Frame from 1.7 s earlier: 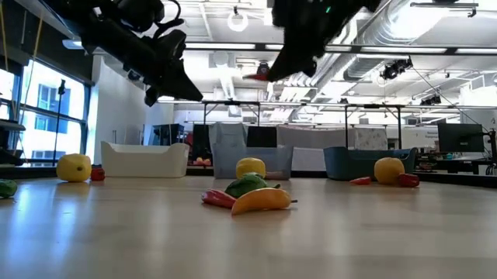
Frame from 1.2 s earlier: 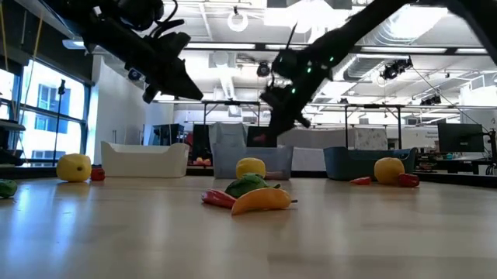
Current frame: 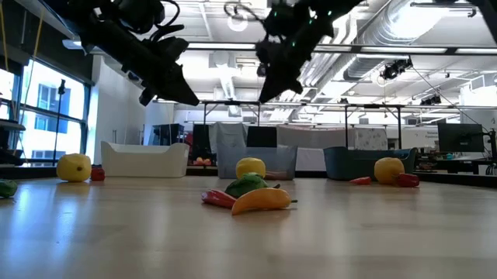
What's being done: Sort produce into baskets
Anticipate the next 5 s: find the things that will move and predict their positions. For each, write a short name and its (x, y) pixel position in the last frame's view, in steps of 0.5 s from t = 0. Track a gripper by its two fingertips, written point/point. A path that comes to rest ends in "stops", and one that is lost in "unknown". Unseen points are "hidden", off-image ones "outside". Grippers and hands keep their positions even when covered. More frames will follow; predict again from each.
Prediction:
orange chili pepper: (262, 200) (262, 200) (262, 200) (262, 200) (269, 193) (296, 129) (282, 89) (277, 127) hidden hidden hidden
robot's left gripper: (198, 104)/(198, 104) (200, 101)/(200, 101) (201, 112)/(201, 112) (201, 115)/(201, 115) (201, 115)/(201, 115) (201, 115)/(201, 115) (210, 105)/(210, 105) (209, 107)/(209, 107) stops
robot's right gripper: (261, 102)/(261, 102) (286, 103)/(286, 103) (316, 114)/(317, 126) (281, 186)/(282, 194) (287, 205)/(286, 208) (322, 68)/(322, 69) (286, 94)/(286, 94) (275, 139)/(275, 139) (266, 155)/(268, 156) (260, 118)/(266, 122) (331, 118)/(331, 123)

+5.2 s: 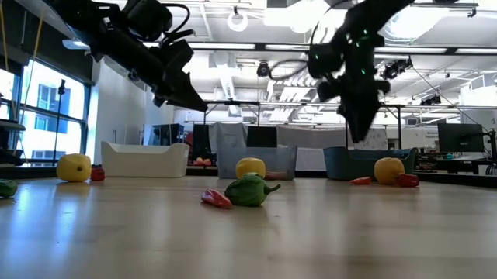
red chili pepper: (361, 181) (361, 181) (358, 181) (326, 155) (274, 111) (265, 143) hidden hidden hidden hidden hidden
dark teal basket: (370, 164) (370, 164) (376, 163) (379, 163) stops
robot's left gripper: (207, 110)/(207, 110) (200, 118)/(200, 118) (192, 126)/(192, 126) (176, 138)/(176, 138) (183, 132)/(183, 132) (189, 128)/(189, 128) (189, 128)/(189, 128) (189, 128)/(189, 128) (194, 123)/(194, 123) stops
robot's right gripper: (362, 142)/(357, 144) (377, 172)/(368, 172) (371, 187)/(364, 187) (342, 171)/(342, 171) (279, 116)/(279, 116) (270, 148)/(271, 148) (263, 133)/(269, 137) (307, 104)/(308, 104) (370, 142)/(370, 142) (368, 153)/(368, 153) (350, 156)/(350, 156)

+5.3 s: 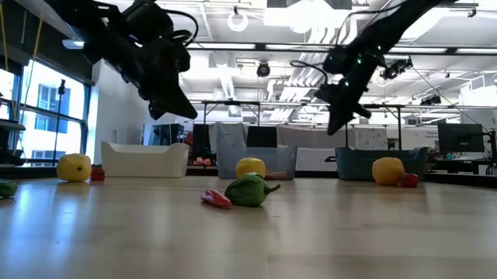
red chili pepper: (217, 199) (217, 199) (217, 199) (217, 199) (217, 198) (205, 177) (224, 162) (244, 148) hidden hidden hidden
robot's left gripper: (195, 117)/(195, 117) (186, 125)/(186, 125) (181, 172)/(168, 168) (217, 190)/(197, 191) (200, 199)/(196, 200) (189, 175)/(189, 175) (210, 127)/(210, 127) (239, 138)/(239, 138) (243, 143)/(246, 141) (249, 117)/(250, 116) (232, 94)/(232, 94)
robot's right gripper: (328, 135)/(328, 135) (295, 122)/(295, 122) (288, 117)/(288, 117) (290, 119)/(290, 119) (291, 119)/(291, 119) (290, 119)/(290, 119) (287, 117)/(287, 117) (287, 116)/(287, 116) (287, 117)/(287, 117) (286, 109)/(286, 109) (267, 113)/(267, 113)

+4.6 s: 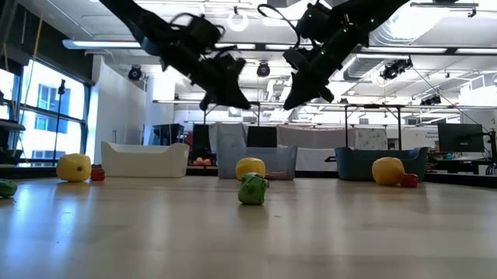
yellow lemon: (251, 170) (251, 170) (251, 170) (251, 170) (251, 170) (251, 170) (244, 162) (212, 112) (190, 78) (189, 77) (186, 72)
robot's left gripper: (248, 107)/(249, 107) (227, 88)/(227, 88) (188, 81)/(188, 81) (182, 92)/(182, 92) (178, 98)/(179, 97) (175, 100)/(175, 97) (175, 99)/(176, 97) (176, 73)/(177, 69) (176, 78)/(178, 60) (178, 78)/(179, 60) (173, 77)/(174, 58)
robot's right gripper: (285, 109)/(285, 109) (258, 110)/(258, 110) (251, 126)/(252, 129) (251, 157)/(255, 161) (256, 140)/(252, 137) (263, 172)/(247, 163) (258, 176)/(254, 174) (209, 113)/(212, 119) (187, 79)/(190, 88) (187, 77)/(189, 87) (185, 73)/(187, 83)

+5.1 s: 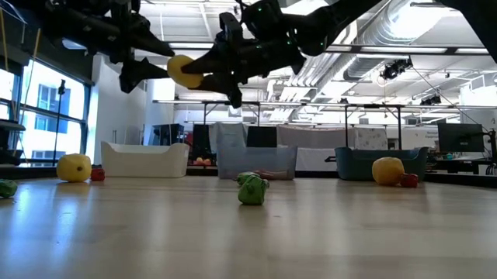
yellow lemon: (185, 71) (182, 71) (183, 72) (173, 97) (163, 122) (166, 146) hidden hidden hidden hidden hidden
robot's left gripper: (172, 77)/(173, 58) (177, 75)/(177, 55) (181, 74)/(181, 62) (180, 73)/(182, 65) (159, 121)/(165, 117) (166, 147)/(172, 143) (165, 145)/(177, 138) (170, 99)/(175, 87) (122, 91)/(118, 79) (90, 129)/(66, 123) (91, 149)/(58, 147)
robot's right gripper: (185, 72)/(187, 83) (183, 73)/(185, 83) (183, 72)/(186, 86) (188, 87)/(197, 107) (188, 90)/(198, 110) (189, 91)/(199, 110) (189, 92)/(199, 111) (189, 93)/(199, 110) (191, 96)/(200, 112) (196, 104)/(205, 120) (198, 107)/(207, 122)

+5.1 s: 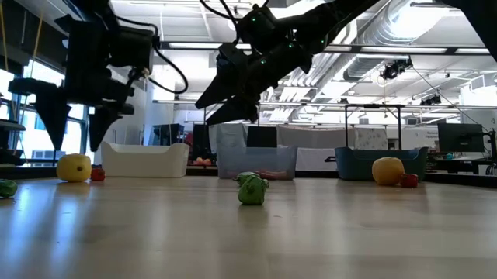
yellow lemon: (74, 168) (70, 168) (101, 138) (140, 125) (145, 155) hidden hidden hidden hidden hidden hidden
robot's left gripper: (92, 151)/(59, 150) (81, 167)/(46, 169) (108, 134)/(100, 133) (135, 125)/(139, 125) (136, 162)/(142, 160) (143, 154)/(154, 152) (162, 112)/(172, 105) (189, 71)/(195, 59) (201, 66)/(205, 48) (207, 59)/(211, 39) (217, 62)/(221, 40)
robot's right gripper: (198, 107)/(207, 122) (198, 108)/(208, 123) (198, 108)/(208, 123) (198, 108)/(208, 123) (198, 108)/(208, 123) (198, 108)/(208, 123) (238, 80)/(247, 99) (367, 97)/(385, 108) outside outside outside

